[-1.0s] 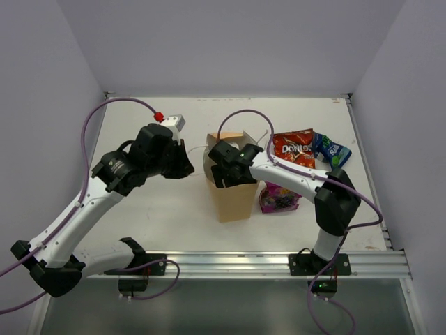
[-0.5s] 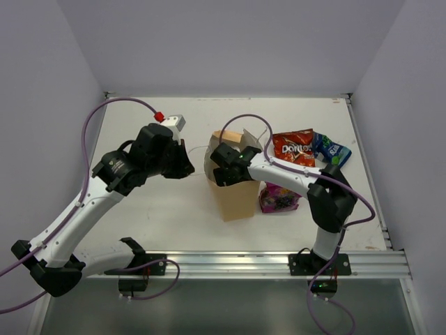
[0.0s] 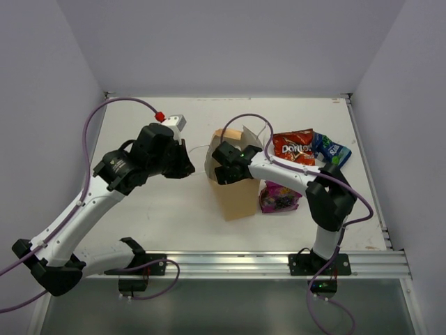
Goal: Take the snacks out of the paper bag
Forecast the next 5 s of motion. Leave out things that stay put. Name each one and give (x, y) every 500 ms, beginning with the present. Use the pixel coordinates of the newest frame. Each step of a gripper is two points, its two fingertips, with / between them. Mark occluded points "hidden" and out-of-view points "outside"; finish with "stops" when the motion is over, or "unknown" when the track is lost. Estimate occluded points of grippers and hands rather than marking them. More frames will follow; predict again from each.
robot's right gripper: (228, 197)/(247, 192) (227, 198)/(245, 194) (232, 201)/(247, 197) (233, 201)/(247, 198) (233, 202)/(247, 198) (233, 202)/(246, 199) (233, 202)/(246, 199) (234, 202)/(246, 199) (238, 201)/(242, 200) (241, 199)/(241, 199) (230, 160)/(230, 160)

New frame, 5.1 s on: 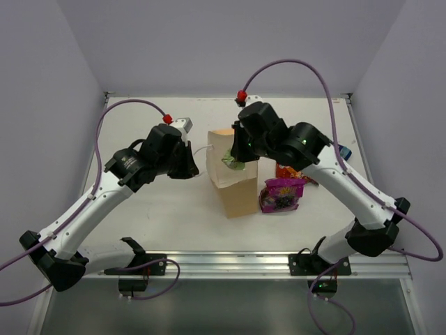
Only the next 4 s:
small light green snack packet: (233, 160) (292, 128) (306, 166) (300, 184) (300, 184) (300, 184) (300, 184) (300, 184) hidden
robot's left gripper: (198, 172)/(198, 172) (198, 170)/(198, 170) (199, 163)/(199, 163) (196, 159)/(205, 159) (192, 158)/(209, 159) (190, 157)/(208, 158) (187, 159)/(204, 161) (183, 160)/(206, 162) (181, 163)/(206, 164)
robot's right gripper: (233, 153)/(233, 153) (291, 111)/(291, 111) (303, 161)/(303, 161) (289, 170)/(308, 176) (281, 161)/(305, 166) (248, 178)/(269, 173) (234, 178)/(257, 171) (234, 179)/(261, 173) (235, 180)/(261, 173)

